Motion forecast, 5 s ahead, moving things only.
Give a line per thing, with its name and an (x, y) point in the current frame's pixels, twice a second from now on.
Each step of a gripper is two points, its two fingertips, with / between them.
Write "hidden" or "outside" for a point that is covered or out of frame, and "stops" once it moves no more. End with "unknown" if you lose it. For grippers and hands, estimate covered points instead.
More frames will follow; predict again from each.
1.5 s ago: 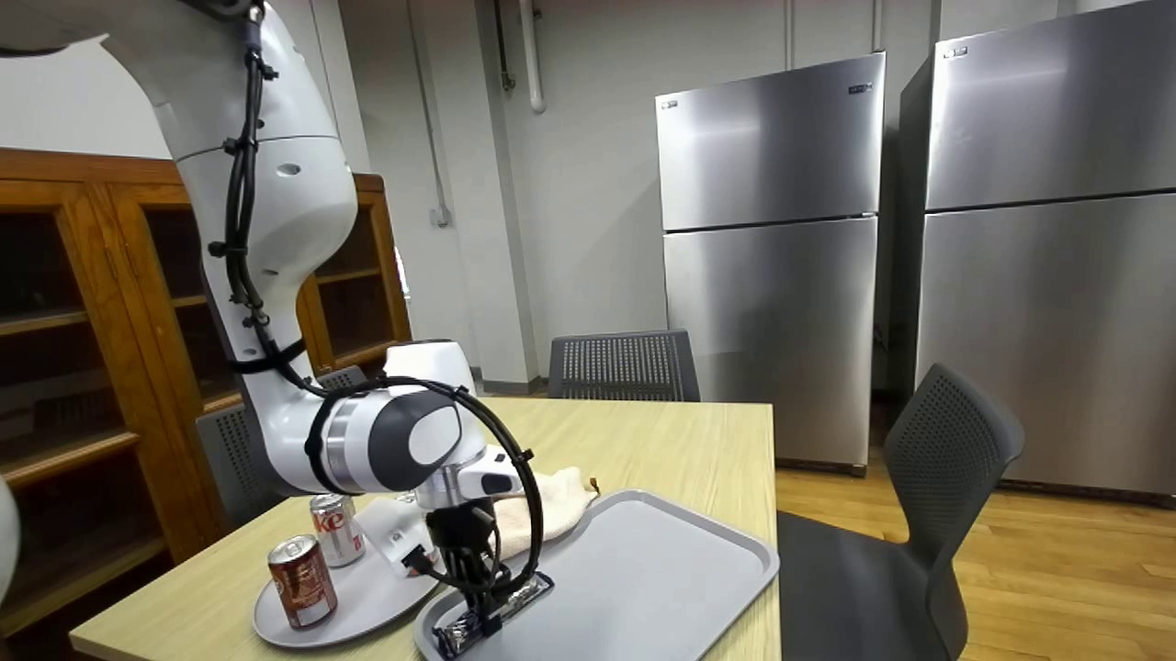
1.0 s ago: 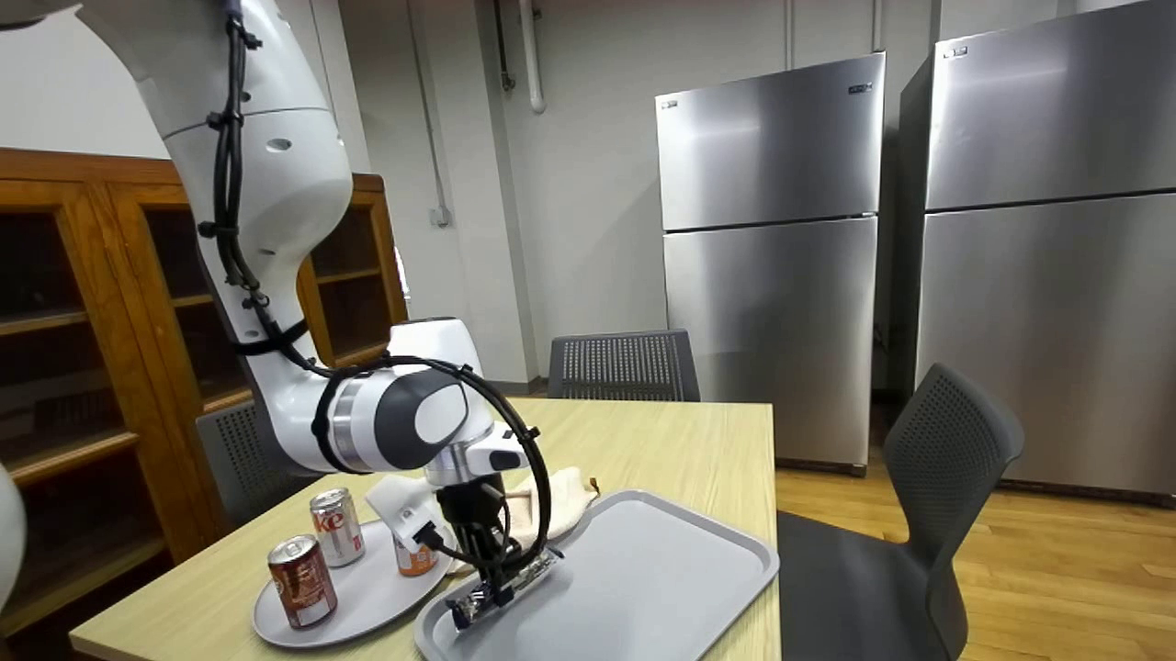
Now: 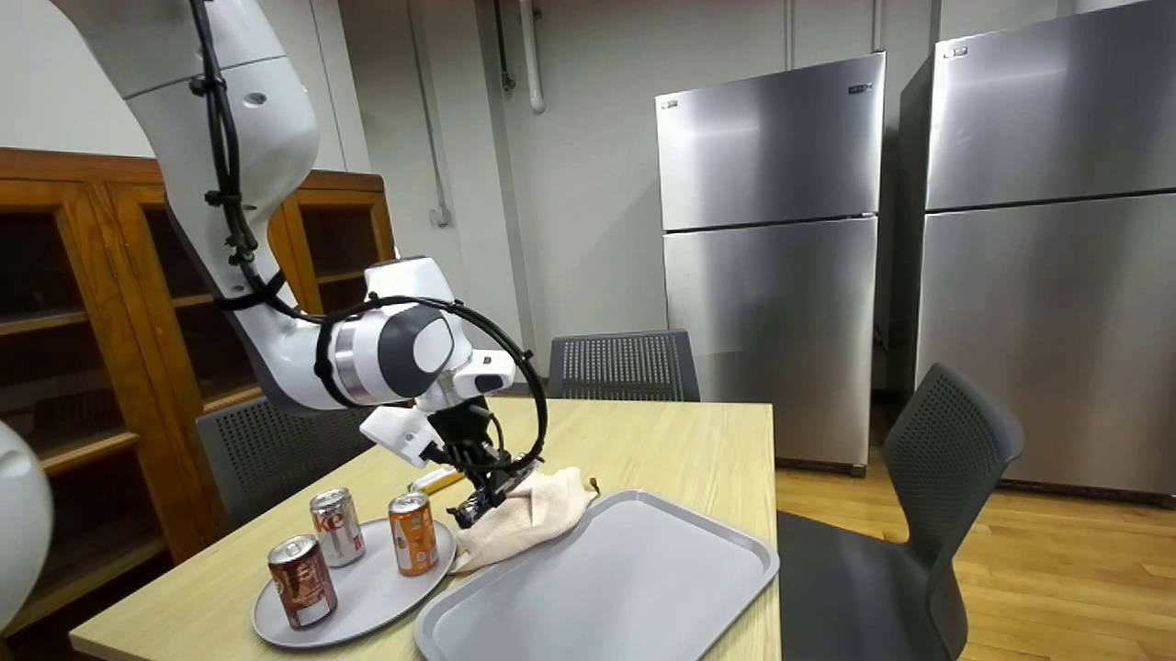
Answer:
dark wrapped snack bar: (494, 492) (481, 462) (469, 432) (464, 439) (460, 447) (459, 457) (465, 475) (472, 490) stops
gripper: (499, 500)/(487, 495) (484, 459)/(472, 455) (474, 439)/(463, 436) (458, 432)/(448, 430) (457, 445)/(447, 444) (463, 464)/(454, 463) (469, 477)/(460, 477) (477, 473)/(457, 473) (481, 458)/(453, 458) (481, 450)/(454, 449) (475, 444)/(444, 443)

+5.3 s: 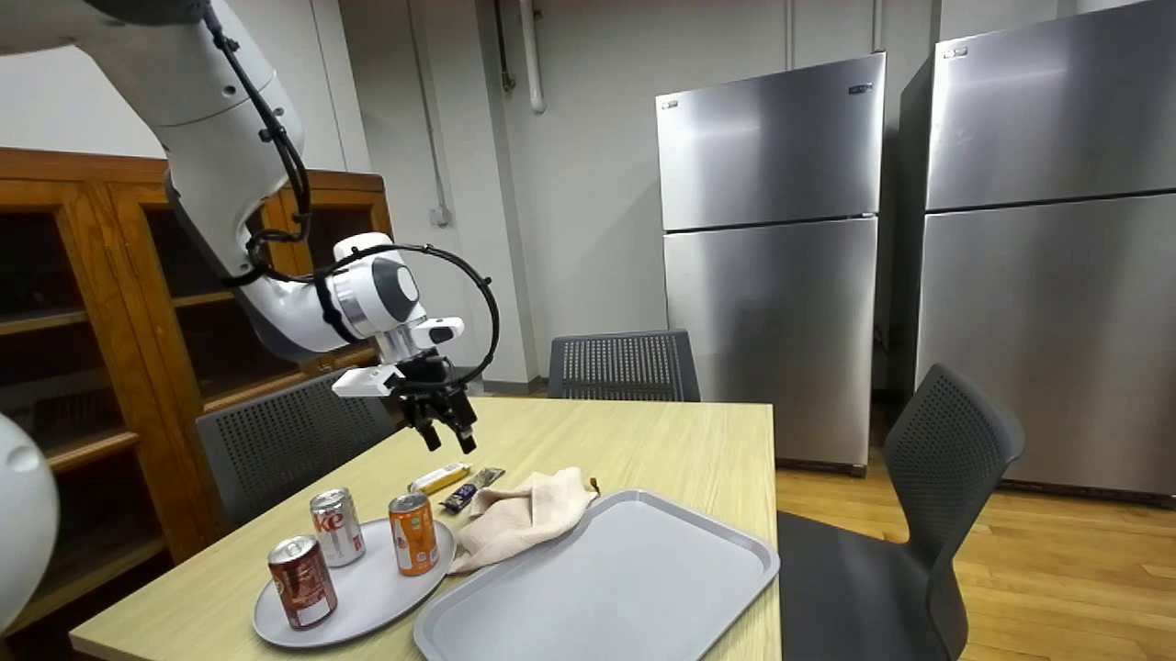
gripper: (472, 448)/(437, 448) (470, 456)/(430, 456) (470, 458)/(430, 458) (461, 460)/(420, 460) (439, 463)/(398, 463) (435, 473)/(394, 470) (440, 488)/(398, 484) (438, 507)/(394, 501) (434, 519)/(388, 511) stops

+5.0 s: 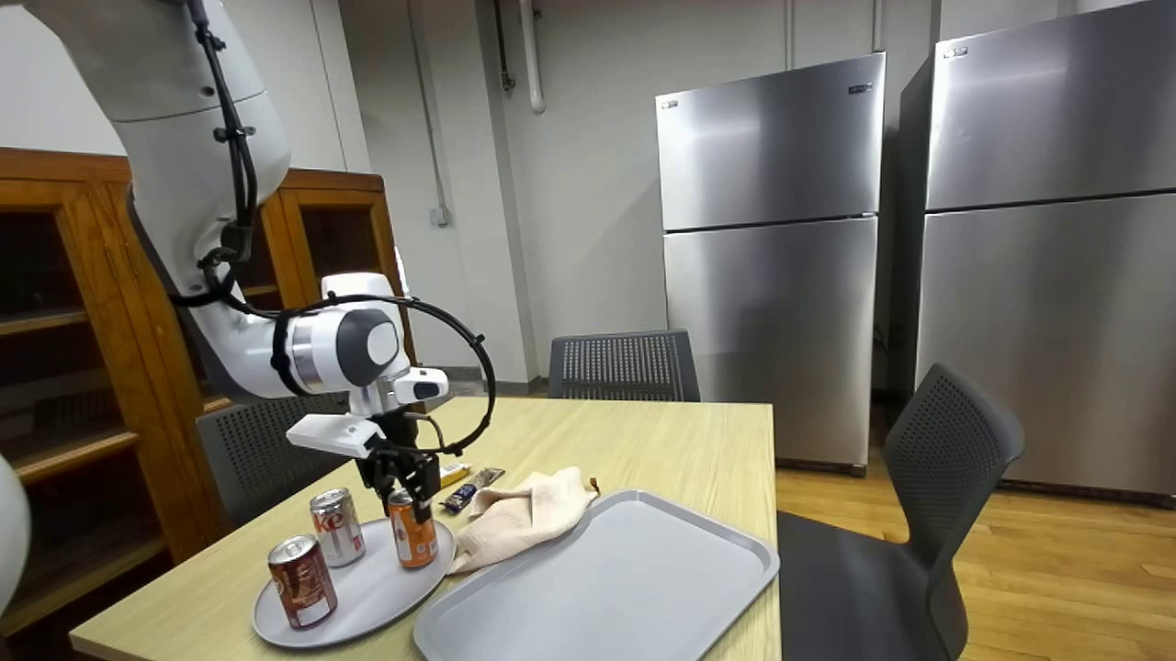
orange soda can: (413, 529) (432, 487) (485, 472) (541, 476) (595, 484) (634, 503) (660, 520) (665, 526) stops
gripper: (425, 518)/(394, 513) (443, 480)/(412, 475) (499, 462)/(467, 459) (560, 464)/(525, 460) (612, 477)/(574, 472) (652, 497)/(613, 490) (677, 515)/(638, 509) (690, 523)/(645, 515) (703, 474)/(646, 467) (674, 436)/(619, 434) (602, 425)/(550, 427)

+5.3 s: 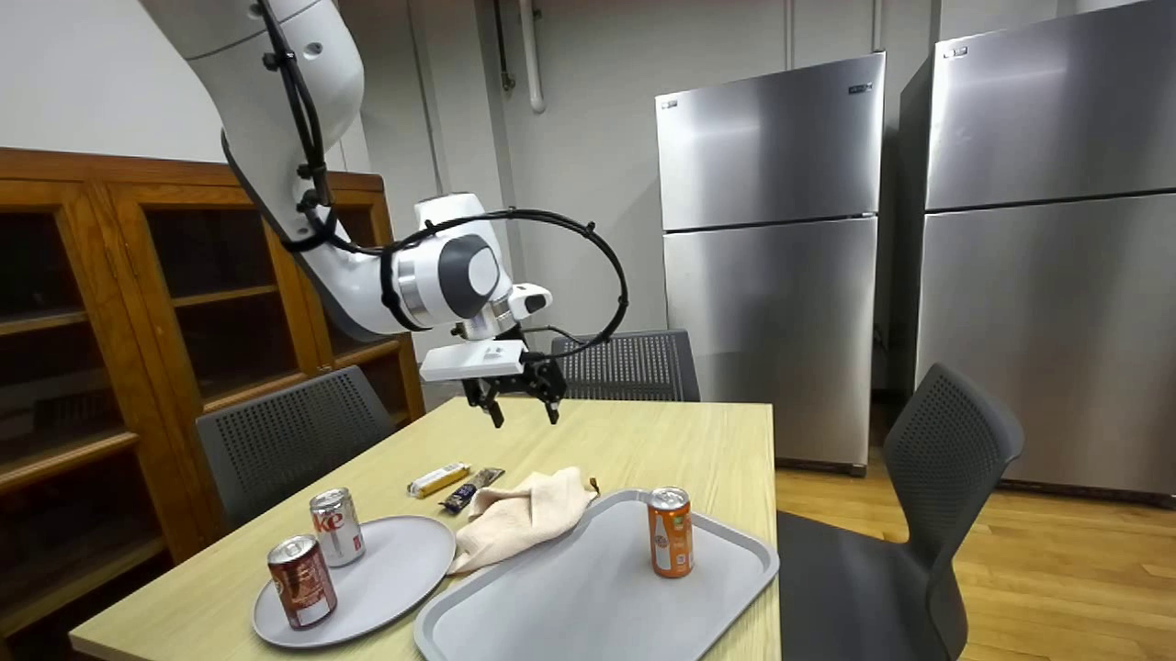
silver Diet Coke can: (338, 527) (338, 527) (338, 527) (338, 527) (338, 527) (338, 527) (338, 527) (337, 527) (336, 525) (352, 506) (388, 470)
gripper: (555, 419)/(503, 425) (490, 412)/(438, 421) (428, 414)/(375, 425) (368, 422)/(311, 435) (350, 452)/(290, 467) (352, 488)/(290, 503) (356, 503)/(295, 518) (363, 506)/(303, 520) (357, 512)/(317, 522) (371, 492)/(333, 501) (408, 457)/(372, 466)

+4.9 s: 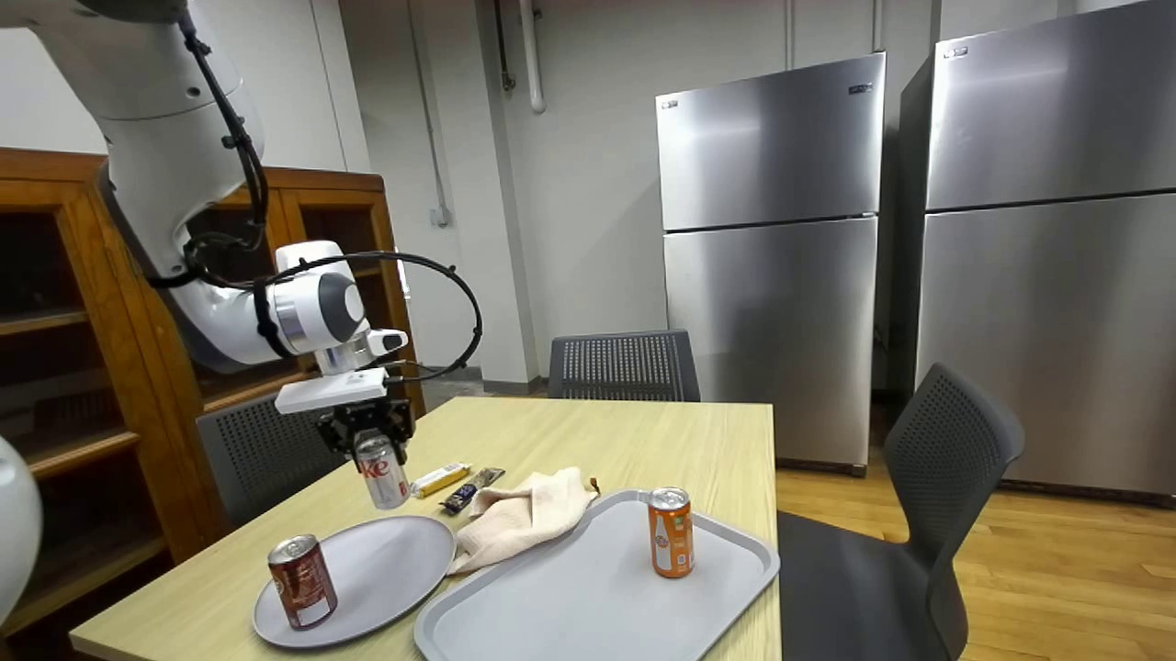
silver Diet Coke can: (382, 472) (428, 461) (475, 468) (513, 479) (539, 493) (553, 513) (562, 534) stops
gripper: (402, 460)/(366, 469) (447, 447)/(411, 454) (493, 452)/(457, 458) (534, 467)/(497, 473) (561, 482)/(522, 487) (578, 501)/(539, 504) (583, 523)/(543, 525) (599, 502)/(541, 506) (590, 462)/(534, 468) (546, 441)/(492, 450) (488, 428)/(435, 441)

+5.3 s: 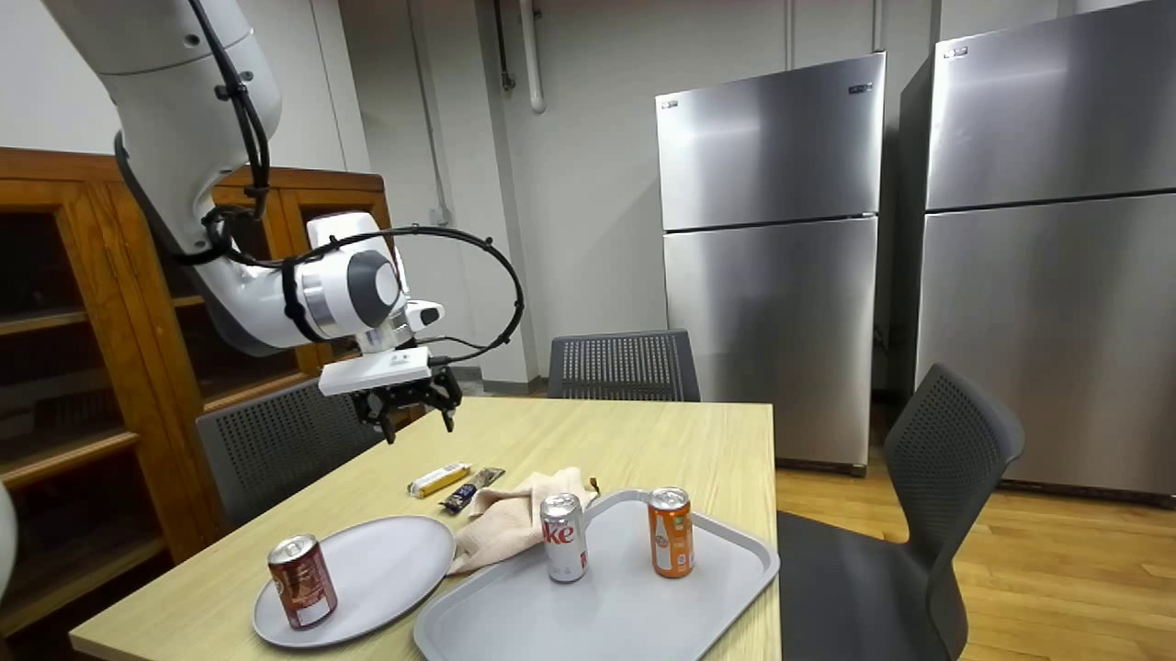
gripper: (449, 427)/(395, 440) (400, 434)/(344, 448) (362, 449)/(303, 463) (343, 478)/(278, 495) (327, 515)/(256, 534) (327, 528)/(255, 546) (326, 536)/(254, 554) (326, 553)/(253, 571) (329, 558)/(258, 575) (334, 559)/(267, 575) (329, 564)/(283, 575)

